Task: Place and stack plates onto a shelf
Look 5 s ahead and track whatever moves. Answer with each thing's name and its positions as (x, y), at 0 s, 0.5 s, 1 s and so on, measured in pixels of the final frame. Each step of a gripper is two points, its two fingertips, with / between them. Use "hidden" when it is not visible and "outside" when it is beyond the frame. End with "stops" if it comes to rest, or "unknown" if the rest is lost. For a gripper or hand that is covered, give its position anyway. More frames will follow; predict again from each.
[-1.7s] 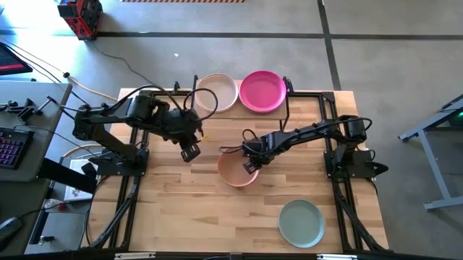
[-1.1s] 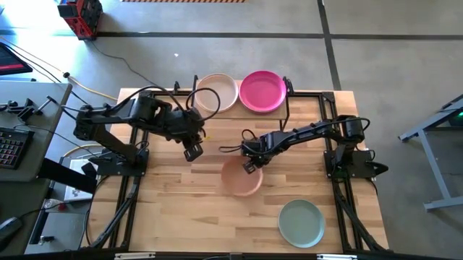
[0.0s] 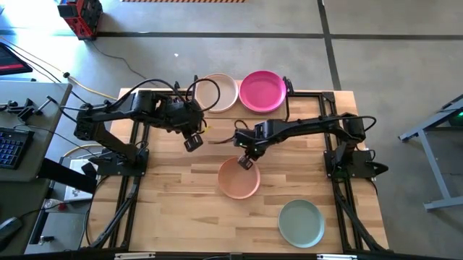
peach plate: (239, 178) (239, 178) (239, 178) (239, 178) (240, 179) (234, 170) (228, 140) (227, 103) (229, 73) (226, 68) (221, 74)
robot's left gripper: (198, 125)/(199, 127) (198, 125)/(199, 127) (198, 125)/(199, 127) (198, 125)/(199, 127) (198, 124)/(199, 126) (196, 119)/(197, 121) (194, 110)/(195, 112) (190, 101)/(191, 102) (188, 96)/(189, 98) stops
robot's right gripper: (250, 156)/(250, 156) (253, 163)/(256, 159) (251, 164)/(254, 161) (253, 164)/(254, 163) (253, 164)/(253, 164) (248, 155)/(248, 155) (243, 133)/(243, 133) (245, 92)/(245, 92) (253, 55)/(253, 55) (247, 48)/(247, 48) (238, 61)/(238, 61)

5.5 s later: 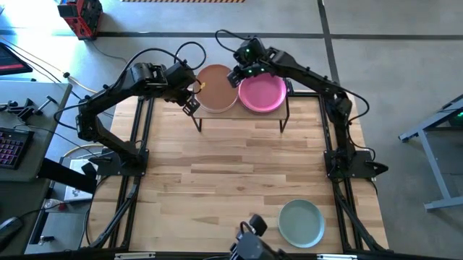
robot's left gripper: (186, 94)/(187, 95) (186, 94)/(187, 95) (186, 94)/(187, 95) (186, 94)/(187, 95) (186, 94)/(187, 95) (186, 94)/(187, 95) (186, 94)/(188, 96) (183, 103)/(184, 105) (180, 116)/(181, 118) (179, 127)/(180, 129) (180, 129)/(181, 131)
robot's right gripper: (231, 73)/(231, 73) (231, 77)/(231, 77) (230, 78)/(232, 76) (232, 83)/(234, 80) (233, 84)/(236, 82) (233, 88)/(235, 85) (239, 94)/(241, 92) (245, 127)/(247, 124) (243, 146)/(246, 143) (262, 177)/(266, 174) (272, 202)/(276, 200)

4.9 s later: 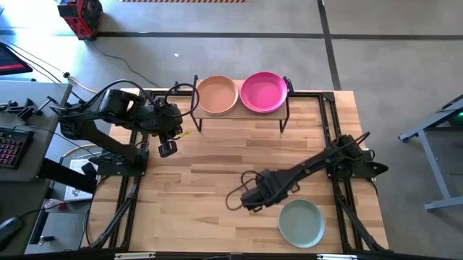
grey-green plate: (302, 223) (302, 223) (302, 223) (302, 223) (296, 212) (281, 188) (261, 156) (235, 115) (217, 93) (212, 88) (214, 89)
robot's left gripper: (180, 129)/(181, 131) (181, 129)/(182, 131) (181, 129)/(182, 131) (181, 129)/(182, 131) (181, 129)/(182, 131) (181, 129)/(182, 131) (181, 129)/(182, 131) (181, 124)/(182, 126) (180, 113)/(181, 115) (178, 107)/(179, 109) (180, 103)/(181, 104)
robot's right gripper: (271, 198)/(276, 196) (278, 217)/(283, 216) (275, 222)/(279, 222) (277, 223)/(282, 222) (276, 222)/(277, 222) (266, 201)/(266, 201) (251, 175)/(251, 175) (236, 133)/(236, 133) (226, 110)/(226, 110) (225, 104)/(225, 104) (231, 101)/(231, 101)

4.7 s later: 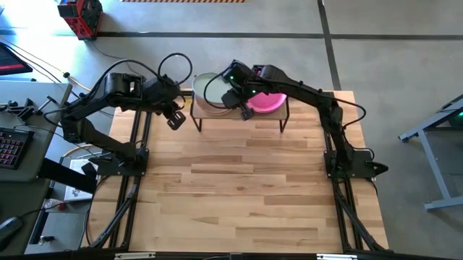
robot's left gripper: (178, 105)/(179, 107) (180, 103)/(181, 104) (179, 102)/(181, 103) (179, 102)/(181, 103) (179, 102)/(181, 103) (180, 103)/(181, 104) (180, 103)/(181, 104) (180, 103)/(181, 104) (180, 102)/(181, 104) (178, 104)/(180, 105) (180, 122)/(181, 123)
robot's right gripper: (228, 103)/(228, 103) (232, 101)/(232, 101) (231, 103)/(231, 103) (230, 105)/(230, 105) (230, 105)/(230, 104) (232, 104)/(230, 100) (235, 104)/(233, 100) (228, 104)/(226, 99) (228, 102)/(227, 97) (232, 108)/(232, 103) (235, 116)/(235, 112)

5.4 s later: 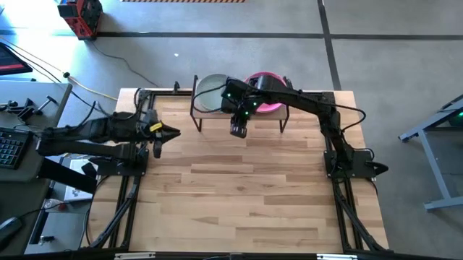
robot's left gripper: (181, 132)/(181, 133) (180, 138)/(180, 139) (183, 143)/(183, 144) stops
robot's right gripper: (232, 126)/(233, 122) (234, 126)/(235, 121) (245, 118)/(246, 113) (277, 114)/(279, 108) (313, 125)/(314, 120) (306, 149)/(305, 144) (294, 161)/(293, 157) (292, 167)/(291, 162) stops

